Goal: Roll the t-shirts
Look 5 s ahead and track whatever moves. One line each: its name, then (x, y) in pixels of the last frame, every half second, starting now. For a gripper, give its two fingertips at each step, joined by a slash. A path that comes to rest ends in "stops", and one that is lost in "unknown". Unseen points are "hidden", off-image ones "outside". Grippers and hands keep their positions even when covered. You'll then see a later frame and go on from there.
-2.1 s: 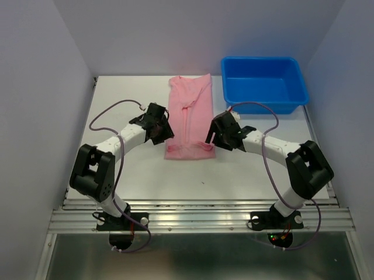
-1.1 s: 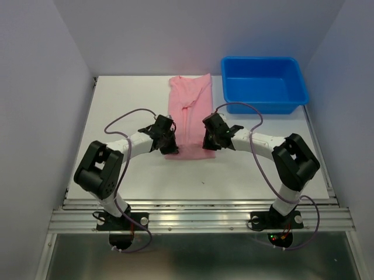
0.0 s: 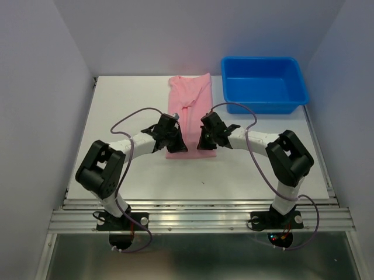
pink t-shirt: (191, 118) (191, 117) (191, 118) (193, 124) (195, 131) stops
robot's left gripper: (187, 149)/(187, 149) (184, 150)/(184, 150) (181, 150)/(181, 150) (176, 167)/(176, 167) (170, 166)/(170, 166) (164, 166)/(169, 165) (160, 165)/(175, 160) (163, 172)/(175, 167) (168, 171)/(173, 168) (170, 170)/(170, 170) (169, 170)/(169, 170)
robot's right gripper: (198, 147)/(198, 147) (199, 147)/(199, 147) (202, 149)/(202, 149) (206, 164)/(206, 164) (194, 156)/(194, 156) (196, 156)/(196, 156) (207, 157)/(223, 161) (216, 168)/(229, 174) (215, 168)/(223, 172) (219, 171)/(219, 171) (219, 172)/(219, 172)

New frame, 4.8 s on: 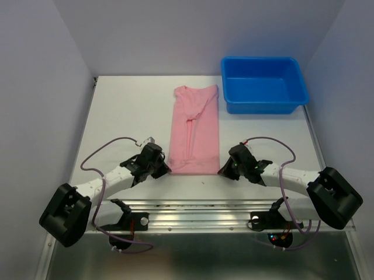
robot's left gripper: (170, 170)/(170, 170) (170, 167)/(170, 167) (172, 162)/(172, 162) (165, 171)/(176, 166) (167, 174)/(173, 170) (171, 172)/(171, 172) (173, 165)/(173, 165) (172, 163)/(172, 163) (168, 166)/(176, 163) (159, 168)/(169, 163) (161, 169)/(171, 165)
robot's right gripper: (219, 172)/(219, 172) (218, 169)/(218, 169) (218, 167)/(218, 167) (217, 169)/(223, 172) (218, 170)/(221, 171) (219, 170)/(219, 170) (220, 168)/(220, 168) (219, 163)/(219, 163) (218, 167)/(221, 169) stops

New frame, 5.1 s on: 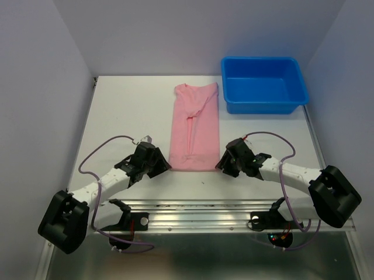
robot's left gripper: (163, 170)/(170, 167) (166, 170)/(171, 167) (167, 170)/(171, 168) (169, 169)/(169, 169) (171, 161)/(171, 161) (172, 159)/(172, 159) (171, 158)/(171, 158) (168, 166)/(169, 166) (164, 168)/(170, 165) (163, 170)/(170, 166) (167, 169)/(169, 168)
robot's right gripper: (216, 166)/(223, 170) (216, 167)/(221, 170) (217, 168)/(219, 169) (218, 169)/(218, 169) (219, 167)/(219, 167) (218, 163)/(218, 163) (219, 163)/(219, 163) (220, 171)/(222, 172) (220, 171)/(224, 174) (216, 170)/(219, 173) (217, 172)/(218, 173)

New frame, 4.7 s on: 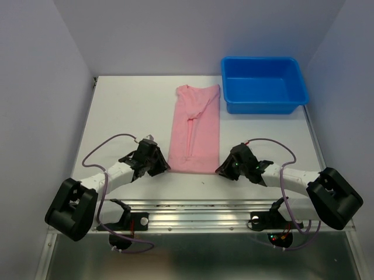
robot's left gripper: (164, 170)/(169, 167) (168, 169)/(168, 169) (168, 169)/(168, 169) (170, 163)/(170, 163) (167, 159)/(167, 159) (167, 154)/(167, 154) (168, 150)/(168, 150) (169, 149)/(169, 149) (168, 160)/(168, 160) (164, 173)/(164, 173) (166, 169)/(166, 169)
robot's right gripper: (216, 171)/(219, 173) (218, 173)/(218, 173) (219, 172)/(219, 172) (217, 168)/(217, 168) (217, 164)/(217, 164) (215, 158)/(215, 158) (215, 154)/(215, 154) (215, 151)/(215, 151) (216, 159)/(216, 159) (215, 171)/(215, 171) (216, 167)/(216, 167)

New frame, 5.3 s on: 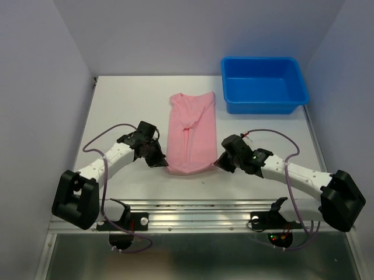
robot's left gripper: (167, 165)/(167, 165) (168, 159)/(168, 159) (168, 156)/(168, 156) (161, 155)/(172, 151) (166, 146)/(166, 146) (171, 150)/(171, 150) (175, 147)/(175, 147) stops
robot's right gripper: (216, 163)/(216, 163) (219, 156)/(219, 156) (217, 153)/(217, 153) (213, 147)/(222, 153) (210, 149)/(210, 149) (208, 150)/(208, 150) (211, 150)/(213, 150) (209, 146)/(219, 147) (210, 149)/(218, 149) (218, 151)/(218, 151) (219, 150)/(219, 150)

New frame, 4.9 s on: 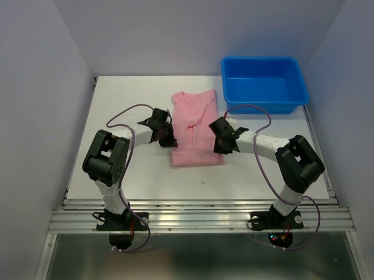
robot's left gripper: (177, 145)/(177, 145) (171, 136)/(174, 136) (181, 148)/(181, 148) (179, 153)/(179, 153) (187, 152)/(187, 152) (185, 153)/(185, 153) (183, 148)/(183, 148) (177, 145)/(177, 145) (169, 151)/(173, 150) (167, 166)/(173, 164) (169, 164)/(176, 162)
robot's right gripper: (219, 151)/(219, 151) (216, 149)/(224, 150) (218, 146)/(218, 146) (218, 151)/(218, 151) (205, 152)/(205, 152) (211, 147)/(211, 147) (217, 154)/(217, 154) (221, 150)/(221, 150) (221, 152)/(228, 153) (223, 156)/(224, 157) (220, 156)/(220, 156)

